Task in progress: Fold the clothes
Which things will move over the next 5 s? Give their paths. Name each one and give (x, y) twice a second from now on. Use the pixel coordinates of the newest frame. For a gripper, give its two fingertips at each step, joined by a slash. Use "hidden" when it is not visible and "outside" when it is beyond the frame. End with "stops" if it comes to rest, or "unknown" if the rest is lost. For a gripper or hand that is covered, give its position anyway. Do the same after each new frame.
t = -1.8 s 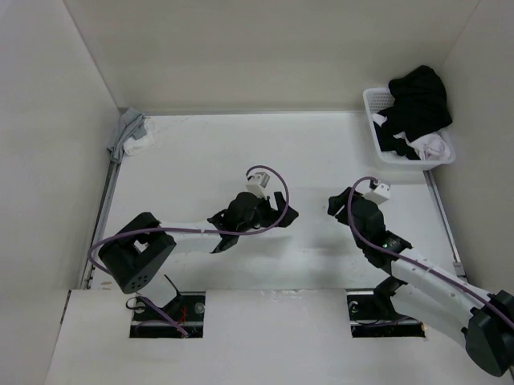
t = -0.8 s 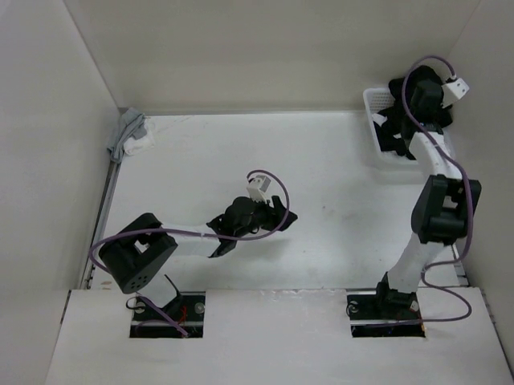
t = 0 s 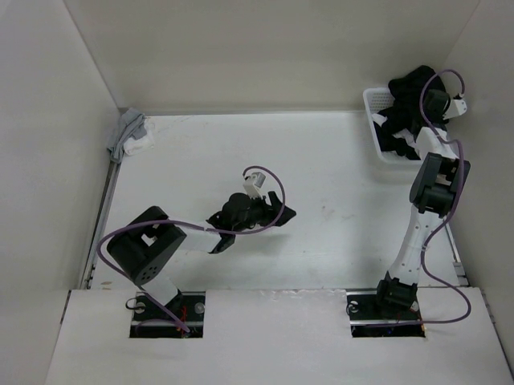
black tank top: (418, 102) (417, 102) (417, 102) (417, 102) (417, 102) (417, 102) (417, 102) (417, 102) (418, 103) (408, 106) (336, 188)
robot's left gripper: (281, 210)/(295, 212) (283, 214)/(296, 215) (283, 214)/(295, 215) (277, 212)/(289, 211) (278, 211)/(290, 210) (277, 202)/(288, 201) (275, 210)/(287, 208) (275, 210)/(285, 207) (274, 209)/(285, 206) (274, 202)/(285, 199) (238, 172)/(248, 167)
robot's right gripper: (416, 107)/(420, 116) (413, 116)/(416, 128) (433, 85)/(436, 97) (422, 97)/(423, 101) (422, 96)/(422, 96) (432, 43)/(433, 43) (418, 104)/(419, 114) (424, 88)/(425, 98) (420, 103)/(420, 103) (445, 51)/(445, 51) (418, 48)/(418, 48)

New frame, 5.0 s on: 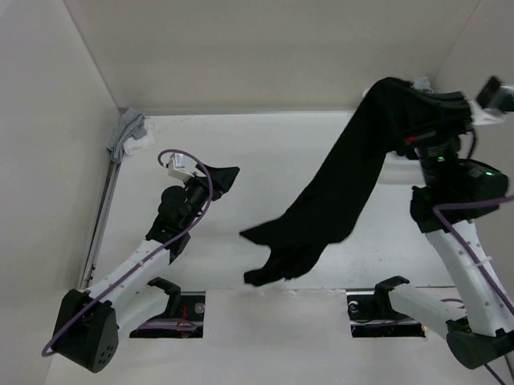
black tank top: (337, 189) (285, 145) (263, 167) (254, 198) (253, 201) stops
robot's left gripper: (227, 174)/(238, 168) (215, 182)/(225, 173) (205, 178)/(215, 169) (193, 206)/(206, 196) (211, 228)/(221, 223) (218, 228)/(227, 224) (222, 225)/(224, 224) (206, 215)/(208, 214) (208, 199)/(212, 196) (199, 205)/(205, 200) (199, 238)/(207, 232)
robot's right gripper: (382, 76)/(382, 76) (281, 86)/(281, 86) (242, 198)/(246, 198) (287, 196)/(288, 196) (298, 204)/(306, 206) (300, 203)/(308, 205) (305, 205)/(305, 205) (323, 207)/(323, 207) (320, 208)/(320, 208) (317, 206)/(317, 206) (316, 205)/(316, 205)

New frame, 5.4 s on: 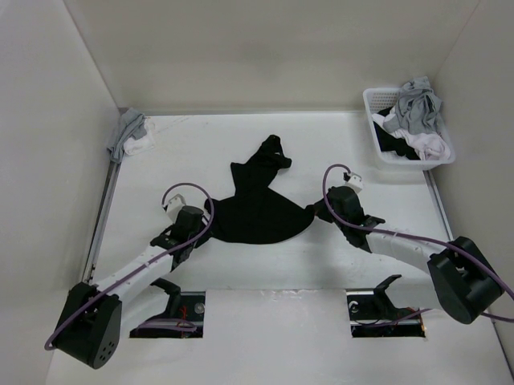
black tank top: (257, 201) (261, 199) (273, 185) (260, 192) (252, 160) (260, 98) (258, 110) (253, 145) (248, 179) (248, 169) (248, 161)
robot's left gripper: (203, 233)/(209, 229) (201, 225)/(203, 224) (171, 156)/(173, 155) (125, 110)/(127, 109) (165, 95)/(167, 93) (137, 56)/(139, 54) (177, 195)/(179, 194) (176, 214)/(178, 213) (180, 144)/(182, 143) (189, 118)/(194, 113) (183, 167)/(190, 159)
robot's right gripper: (315, 204)/(315, 204) (314, 203)/(314, 203) (350, 169)/(350, 169) (383, 112)/(383, 112) (320, 66)/(320, 66) (363, 19)/(363, 19) (316, 208)/(316, 208) (313, 244)/(313, 244) (314, 155)/(314, 155) (306, 118)/(310, 120) (308, 160)/(308, 160)

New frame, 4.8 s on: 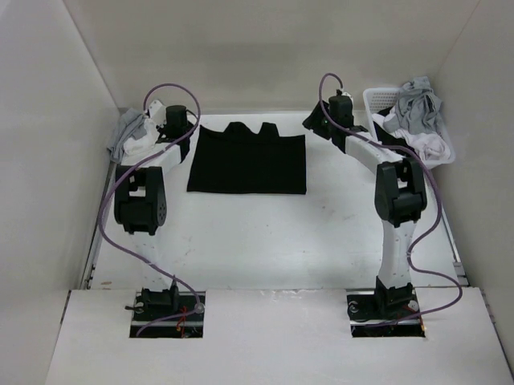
black tank top: (248, 161) (248, 161) (248, 161) (248, 161) (248, 163) (249, 179) (252, 222) (254, 232) (254, 193) (253, 195) (252, 201)
robot's left gripper: (182, 131)/(188, 125) (183, 194)/(192, 184) (183, 202)/(192, 191) (186, 189)/(189, 183) (188, 188)/(189, 185) (182, 177)/(183, 175) (157, 171)/(159, 170) (189, 186)/(191, 184) (191, 152)/(193, 150) (188, 186)/(189, 184) (172, 215)/(176, 207)
robot's right gripper: (304, 124)/(314, 129) (307, 182)/(317, 186) (303, 189)/(311, 194) (304, 190)/(308, 193) (303, 192)/(305, 193) (312, 192)/(312, 192) (340, 194)/(340, 194) (317, 187)/(317, 187) (314, 152)/(314, 152) (313, 192)/(313, 192) (310, 215)/(321, 220)

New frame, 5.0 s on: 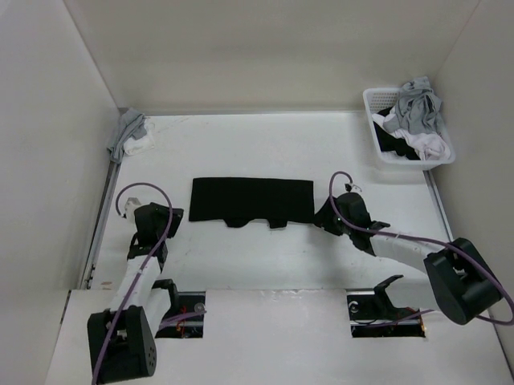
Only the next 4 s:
robot's left gripper: (176, 217)/(180, 209) (228, 200)/(236, 195) (250, 201)/(258, 197) (228, 183)/(235, 179) (195, 182)/(201, 176) (200, 195)/(212, 186) (190, 212)/(206, 199) (185, 215)/(200, 201) (183, 215)/(198, 201)
robot's right gripper: (311, 218)/(321, 223) (308, 200)/(315, 205) (308, 202)/(308, 202) (299, 183)/(299, 183) (222, 193)/(230, 192) (261, 191)/(261, 191) (326, 195)/(341, 201) (322, 193)/(337, 198) (322, 192)/(337, 198)

